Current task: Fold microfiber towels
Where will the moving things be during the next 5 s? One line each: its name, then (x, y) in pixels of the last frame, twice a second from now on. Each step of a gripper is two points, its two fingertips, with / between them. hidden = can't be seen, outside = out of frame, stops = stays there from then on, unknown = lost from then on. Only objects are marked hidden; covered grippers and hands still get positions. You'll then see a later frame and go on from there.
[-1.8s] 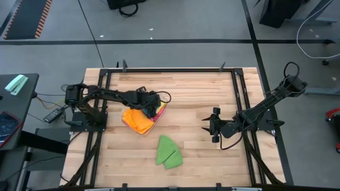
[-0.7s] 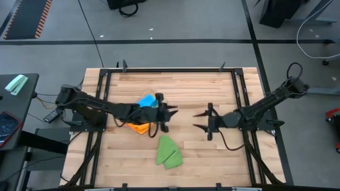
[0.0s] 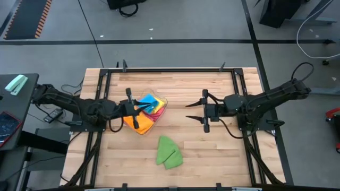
green microfiber towel: (169, 152) (169, 152) (169, 152) (169, 152) (169, 152) (169, 152) (170, 153) (170, 153) (171, 153) (172, 153) (183, 141)
robot's right gripper: (186, 116)/(186, 107) (175, 125)/(173, 116) (163, 137)/(160, 129) (158, 146)/(155, 138) (160, 158)/(155, 152) (158, 164)/(153, 159) (159, 166)/(155, 162) (161, 163)/(158, 161) (161, 159)/(161, 159) (168, 150)/(168, 150) (180, 136)/(180, 136)

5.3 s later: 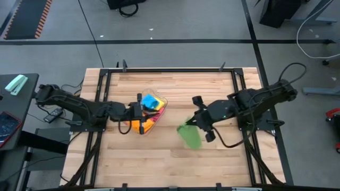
green microfiber towel: (190, 133) (188, 129) (186, 126) (186, 123) (186, 121) (186, 117) (185, 113) (184, 109) (183, 109) (188, 123) (190, 127)
robot's left gripper: (159, 112)/(159, 114) (168, 110)/(168, 117) (175, 115)/(175, 123) (178, 115)/(178, 123) (179, 118)/(179, 121) (175, 122)/(175, 123) (172, 116)/(172, 116) (173, 84)/(173, 85) (173, 115)/(173, 116) (178, 139)/(178, 140) (181, 143)/(180, 144)
robot's right gripper: (186, 125)/(186, 124) (188, 121)/(188, 121) (185, 114)/(185, 113) (185, 112)/(185, 111) (183, 111)/(183, 110) (186, 109)/(186, 109) (193, 115)/(193, 114) (192, 85)/(192, 85) (193, 115)/(193, 115) (200, 143)/(200, 142) (201, 146)/(201, 146)

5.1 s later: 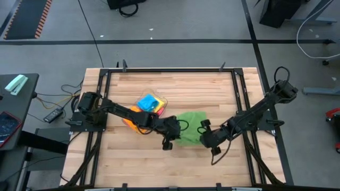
robot's left gripper: (181, 139)/(181, 140) (180, 123)/(180, 124) (180, 114)/(180, 115) (179, 114)/(179, 115) (180, 110)/(180, 116) (184, 121)/(184, 125) (181, 128)/(181, 132) (183, 125)/(183, 129) (184, 118)/(184, 122) stops
robot's right gripper: (200, 142)/(200, 141) (200, 125)/(200, 125) (202, 118)/(202, 117) (202, 118)/(202, 116) (203, 117)/(203, 111) (199, 126)/(198, 120) (203, 137)/(202, 131) (202, 136)/(201, 130) (197, 125)/(197, 120) (201, 126)/(201, 121) (203, 127)/(202, 121)

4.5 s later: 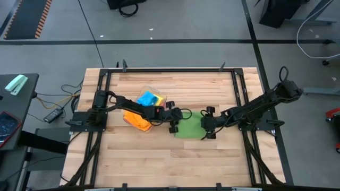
green microfiber towel: (190, 125) (191, 125) (191, 125) (191, 125) (191, 125) (192, 126) (192, 127) (194, 130) (198, 134) (197, 134) (195, 131)
robot's left gripper: (180, 115)/(181, 118) (182, 116)/(183, 120) (183, 122)/(183, 125) (182, 122)/(182, 126) (182, 122)/(182, 126) (181, 118)/(182, 122) (187, 116)/(189, 123) (188, 113)/(189, 122) (188, 128)/(187, 136) (183, 131)/(182, 139) (181, 111)/(182, 117)
robot's right gripper: (201, 126)/(201, 121) (203, 127)/(202, 121) (203, 117)/(204, 111) (202, 118)/(205, 111) (204, 116)/(204, 115) (204, 118)/(204, 117) (202, 121)/(201, 120) (202, 126)/(202, 126) (212, 136)/(212, 135) (218, 143)/(218, 137) (207, 131)/(207, 125)

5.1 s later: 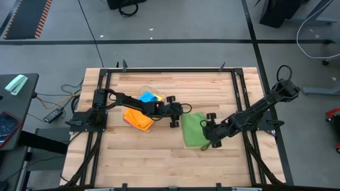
green microfiber towel: (195, 130) (195, 129) (195, 129) (195, 129) (192, 128) (191, 127) (191, 126) (191, 122) (200, 128) (204, 135) (204, 137)
robot's left gripper: (181, 110)/(182, 115) (182, 115)/(182, 120) (182, 119)/(182, 124) (183, 124)/(183, 128) (183, 130)/(183, 140) (184, 128)/(184, 139) (186, 127)/(187, 138) (182, 116)/(184, 124) (184, 121)/(184, 126) (193, 128)/(193, 133) (194, 133)/(194, 137)
robot's right gripper: (206, 133)/(205, 127) (207, 149)/(205, 142) (207, 145)/(205, 139) (204, 138)/(204, 138) (200, 129)/(200, 129) (200, 124)/(200, 124) (199, 124)/(200, 123) (199, 121)/(200, 121) (208, 132)/(208, 131) (213, 142)/(213, 142) (213, 144)/(213, 143)

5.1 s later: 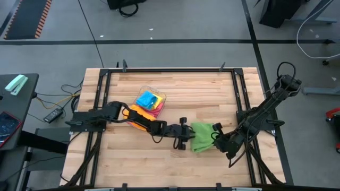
green microfiber towel: (204, 137) (203, 135) (203, 132) (202, 130) stops
robot's left gripper: (195, 133)/(195, 137) (194, 134)/(194, 137) (194, 134)/(194, 138) (194, 134)/(193, 138) (194, 134)/(194, 138) (194, 134)/(194, 138) (192, 133)/(192, 137) (190, 135)/(189, 139) (194, 126)/(191, 134) (193, 126)/(190, 134) (193, 126)/(191, 130)
robot's right gripper: (212, 144)/(212, 144) (212, 136)/(212, 136) (211, 123)/(211, 123) (209, 119)/(209, 119) (208, 125)/(208, 119) (201, 131)/(201, 125) (202, 123)/(203, 119) (203, 121)/(203, 118) (202, 122)/(203, 118) stops

